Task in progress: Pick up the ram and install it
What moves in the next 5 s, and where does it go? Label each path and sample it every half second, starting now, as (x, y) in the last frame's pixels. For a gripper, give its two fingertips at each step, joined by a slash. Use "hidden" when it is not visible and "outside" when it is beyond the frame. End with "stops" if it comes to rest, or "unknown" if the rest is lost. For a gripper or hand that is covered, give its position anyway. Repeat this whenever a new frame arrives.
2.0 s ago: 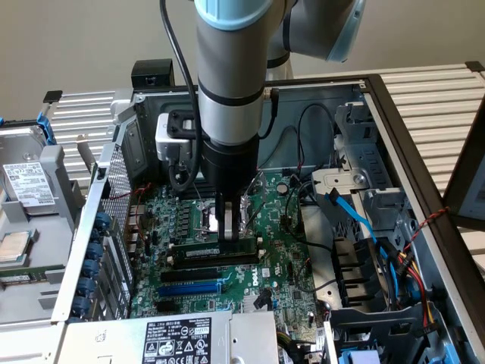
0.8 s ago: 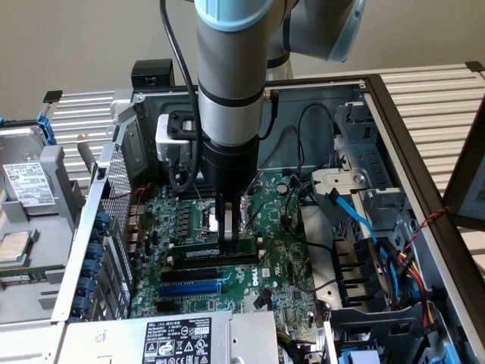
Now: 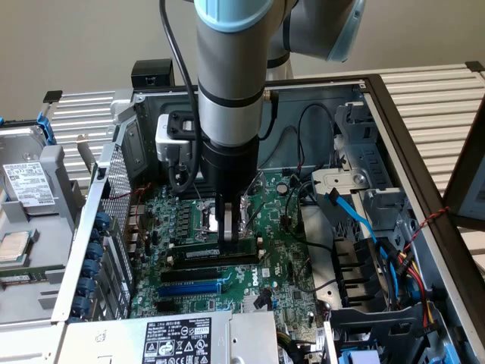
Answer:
black two-finger gripper: (226, 253)/(226, 249) (226, 253)/(226, 249) (226, 253)/(226, 249) (226, 253)/(226, 249) (226, 253)/(226, 249) (226, 254)/(226, 248) (227, 257)/(225, 245) (226, 249)/(225, 236) (227, 242)/(226, 230) (229, 239)/(228, 227) (229, 239)/(228, 227)

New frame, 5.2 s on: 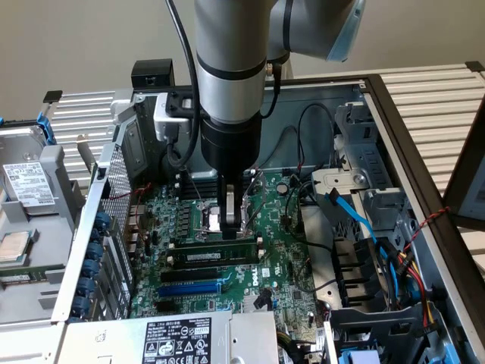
black two-finger gripper: (229, 239)/(228, 227) (229, 239)/(228, 227) (229, 238)/(228, 229) (229, 236)/(228, 231) (229, 240)/(228, 237) (230, 246)/(229, 243) (228, 248)/(228, 245) (227, 249)/(226, 246) (222, 250)/(222, 247) (214, 251)/(213, 248) (205, 252)/(205, 249)

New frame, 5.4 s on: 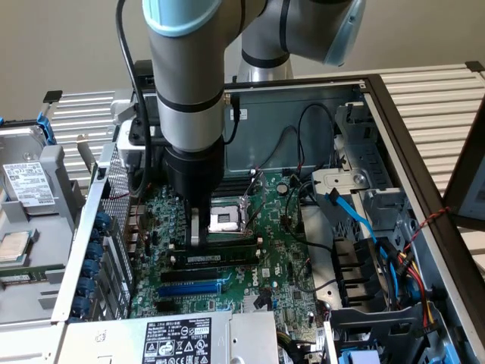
black two-finger gripper: (198, 253)/(198, 250) (206, 249)/(206, 246) (214, 246)/(214, 243) (222, 242)/(222, 239) stops

